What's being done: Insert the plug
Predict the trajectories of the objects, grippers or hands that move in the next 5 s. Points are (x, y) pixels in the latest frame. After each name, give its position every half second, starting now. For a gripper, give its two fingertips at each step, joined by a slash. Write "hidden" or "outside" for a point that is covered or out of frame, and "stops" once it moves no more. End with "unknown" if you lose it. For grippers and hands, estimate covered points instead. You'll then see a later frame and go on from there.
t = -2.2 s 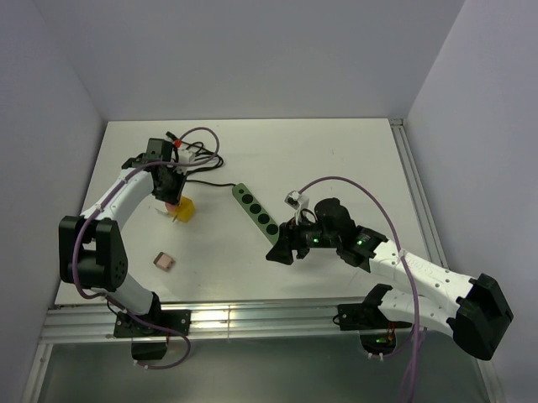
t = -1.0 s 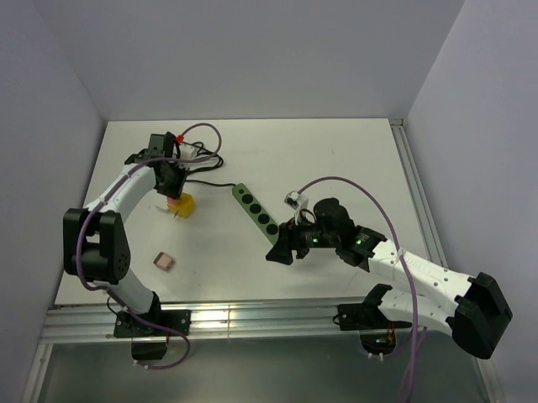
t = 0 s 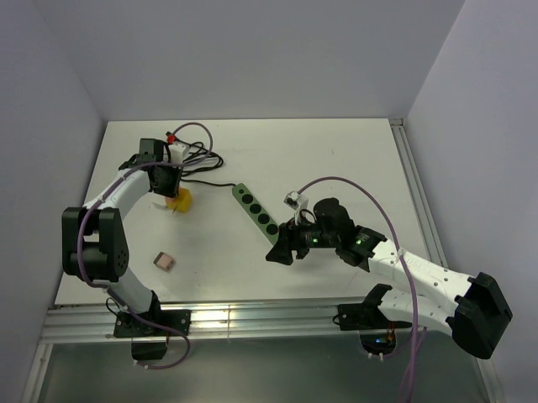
brown two-prong plug: (164, 261) (164, 261) (164, 261) (164, 261) (164, 261) (164, 261) (164, 261) (164, 261) (171, 261) (202, 239) (246, 224)
robot's left gripper: (173, 194)/(178, 196) (161, 201)/(186, 207) (143, 168)/(174, 172) (134, 177)/(164, 168) (128, 177)/(158, 166) (104, 201)/(129, 175) (104, 202)/(129, 176) (105, 203)/(130, 177) (111, 203)/(136, 180) (127, 190)/(153, 175) (146, 191)/(176, 183)
robot's right gripper: (266, 257)/(277, 248) (266, 257)/(277, 248) (266, 257)/(278, 249) (256, 249)/(271, 241) (201, 255)/(218, 240) (172, 278)/(184, 258) (163, 273)/(174, 253) (163, 267)/(171, 253) (169, 264)/(175, 253) (202, 248)/(209, 237) (250, 231)/(259, 223)

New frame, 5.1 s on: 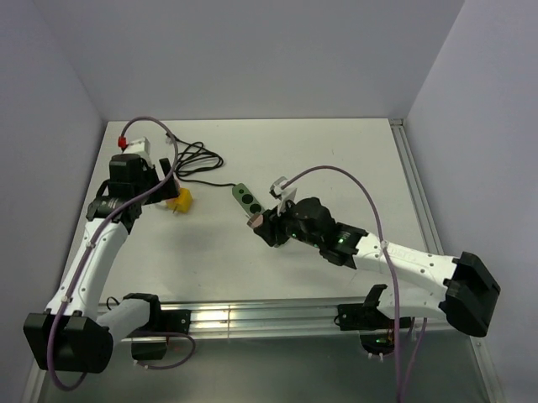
robot's left gripper: (148, 191)/(176, 185) (155, 201)/(182, 197) (159, 205)/(185, 203) (158, 191)/(186, 188) (161, 188)/(188, 186) (162, 190)/(189, 187) (163, 190)/(190, 188) (163, 190)/(190, 189) stops

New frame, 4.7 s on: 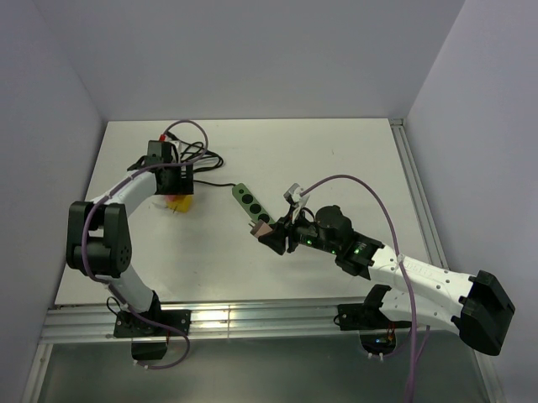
yellow cube socket adapter: (179, 200) (179, 200) (178, 201) (178, 201) (188, 212) (205, 226) (207, 228) stops
pink plug: (171, 190) (171, 190) (170, 191) (170, 192) (178, 204) (194, 219) (196, 220) stops
brown two-prong plug: (261, 230) (261, 230) (260, 231) (259, 233) (252, 233) (231, 243) (226, 239) (224, 237) (225, 236) stops
robot's left gripper: (164, 192)/(190, 192) (165, 192)/(190, 192) (169, 192)/(187, 192) (170, 192)/(188, 192) (179, 204)/(197, 202) (194, 220)/(211, 219) (198, 220)/(216, 219) stops
robot's right gripper: (259, 237)/(267, 229) (259, 237)/(267, 229) (259, 239)/(266, 230) (258, 240)/(266, 232) (250, 241)/(258, 233) (233, 250)/(240, 239) (230, 249)/(237, 239) (225, 244)/(231, 233) (227, 242)/(233, 231) (228, 241)/(234, 230) (229, 238)/(235, 227)

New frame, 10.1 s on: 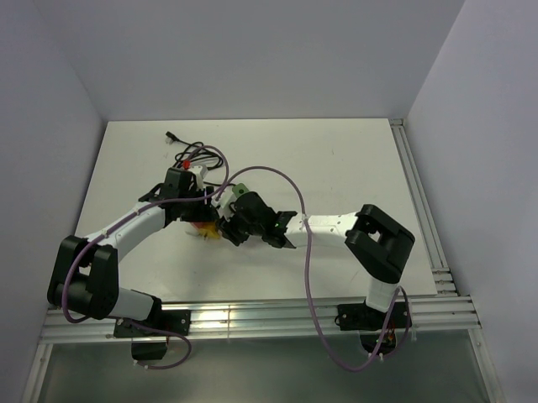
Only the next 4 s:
yellow cube socket adapter: (209, 228) (208, 225) (207, 223) (204, 220) (205, 217) (209, 214) stops
pink plug: (199, 218) (199, 216) (198, 213) (196, 210) (196, 207) hidden hidden hidden hidden
robot's left gripper: (202, 217)/(219, 217) (201, 214)/(218, 215) (203, 212)/(219, 213) (199, 210)/(216, 212) (201, 207)/(214, 208) (207, 204)/(218, 205) (209, 200)/(219, 202) stops

